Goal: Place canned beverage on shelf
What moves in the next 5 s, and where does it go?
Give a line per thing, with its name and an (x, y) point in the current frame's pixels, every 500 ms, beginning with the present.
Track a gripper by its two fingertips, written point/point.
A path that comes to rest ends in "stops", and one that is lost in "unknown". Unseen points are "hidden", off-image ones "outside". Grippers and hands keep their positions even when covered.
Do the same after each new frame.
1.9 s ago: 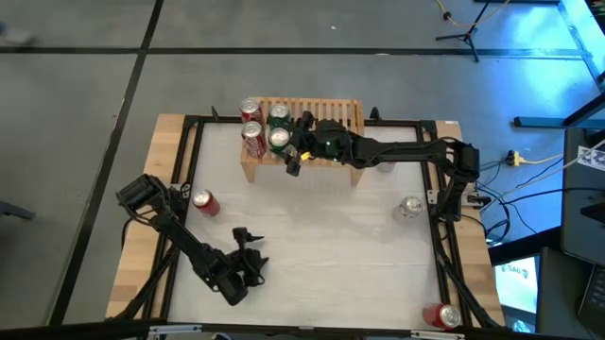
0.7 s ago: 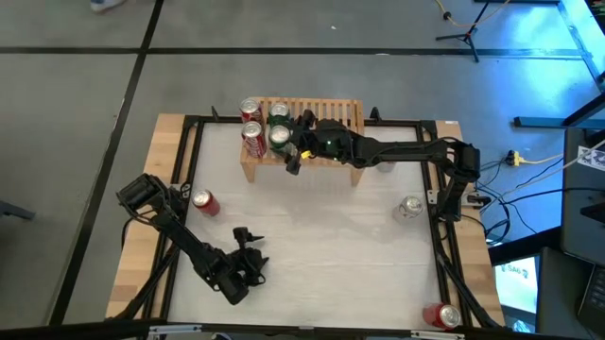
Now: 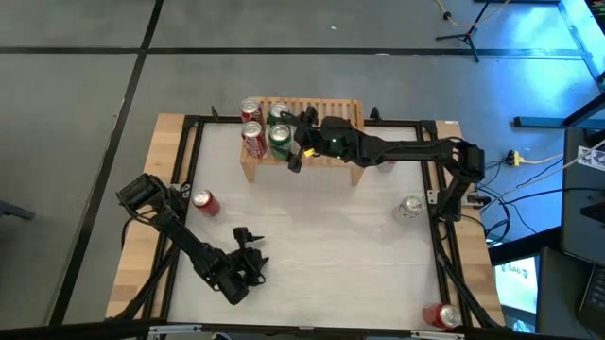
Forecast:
silver soda can: (387, 161) (387, 161) (387, 161) (387, 161) (387, 161) (387, 161) (387, 161) (388, 156) (385, 143) (365, 134) (335, 135)
robot's right gripper: (271, 144)/(280, 120) (289, 148)/(296, 121) (351, 177)/(355, 151) (384, 159)/(402, 141) (386, 144)/(406, 132) (385, 148)/(405, 139) (382, 158)/(399, 148) (388, 156)/(402, 148) (386, 141)/(401, 131) (364, 134)/(377, 122) (327, 138)/(338, 123)

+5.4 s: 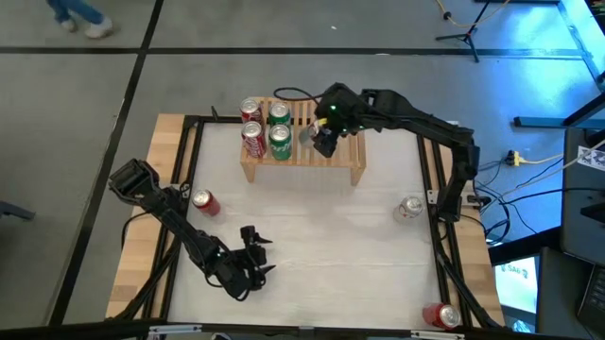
robot's right gripper: (316, 136)/(326, 121) (317, 137)/(326, 122) (310, 139)/(321, 121) (306, 136)/(318, 116) (303, 134)/(316, 113) (321, 154)/(331, 129) (330, 151)/(342, 128) (317, 155)/(330, 134) (312, 149)/(325, 129) (308, 146)/(321, 126) (305, 145)/(317, 124)

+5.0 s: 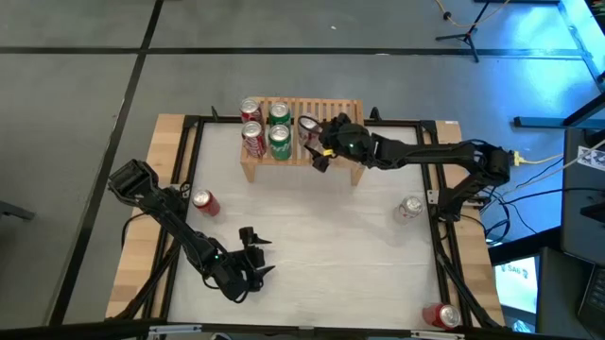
silver soda can: (407, 210) (407, 210) (407, 210) (407, 210) (407, 210) (407, 210) (407, 210) (393, 210) (375, 210) (357, 210) (351, 213)
robot's right gripper: (305, 145)/(317, 124) (304, 140)/(317, 119) (307, 147)/(317, 125) (348, 184)/(357, 160) (385, 196)/(398, 175) (403, 207)/(419, 189) (405, 218)/(419, 199) (403, 217)/(413, 203) (379, 204)/(387, 188) (357, 214)/(362, 197) (352, 222)/(355, 204)

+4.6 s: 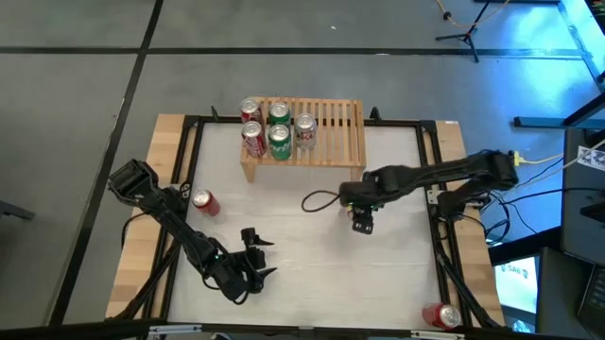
silver soda can: (305, 130) (305, 130) (305, 130) (305, 130) (305, 130) (305, 130) (305, 130) (305, 130) (304, 129) (303, 126) (305, 117)
robot's left gripper: (275, 245)/(277, 267) (275, 245)/(277, 267) (275, 243)/(278, 265) (275, 241)/(279, 263) (273, 236)/(276, 258) stops
robot's right gripper: (356, 217)/(360, 200) (351, 223)/(355, 202) (342, 203)/(344, 185) (314, 161)/(320, 140) (298, 134)/(303, 115) (299, 119)/(307, 99) (298, 128)/(308, 103) (297, 132)/(307, 108) (297, 136)/(305, 113) (298, 132)/(303, 114) (299, 120)/(306, 102)

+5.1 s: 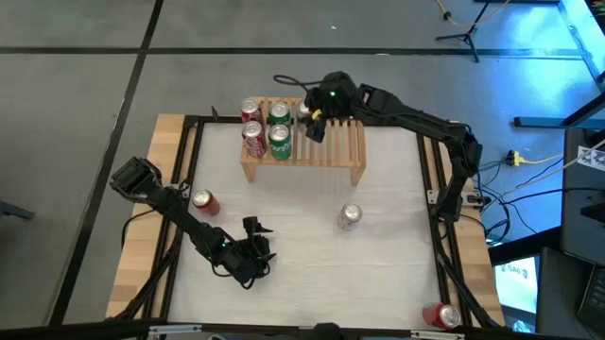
silver soda can: (349, 216) (349, 216) (349, 216) (349, 216) (349, 216) (349, 216) (349, 216) (349, 216) (348, 216) (348, 215) (325, 179)
robot's right gripper: (300, 119)/(306, 101) (300, 120)/(306, 103) (299, 123)/(306, 103) (302, 118)/(310, 96) (340, 166)/(344, 143) (358, 213)/(357, 188) (356, 213)/(359, 189) (351, 221)/(351, 198) (350, 225)/(349, 202) (345, 224)/(345, 206) (322, 182)/(328, 162)

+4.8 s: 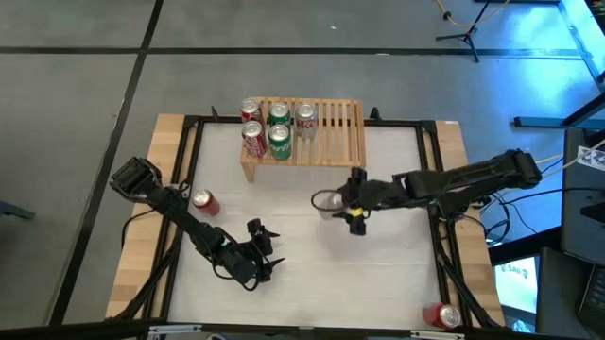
silver soda can: (332, 205) (315, 141) (305, 144) (306, 143) (307, 142) (315, 144) (327, 147) stops
robot's right gripper: (332, 213)/(334, 194) (310, 146)/(320, 129) (301, 147)/(311, 132) (304, 147)/(314, 131) (302, 147)/(313, 129) (302, 145)/(311, 127) (309, 142)/(320, 122) (319, 137)/(329, 117) (348, 160)/(357, 140) (358, 157)/(368, 137) (351, 165)/(360, 147)

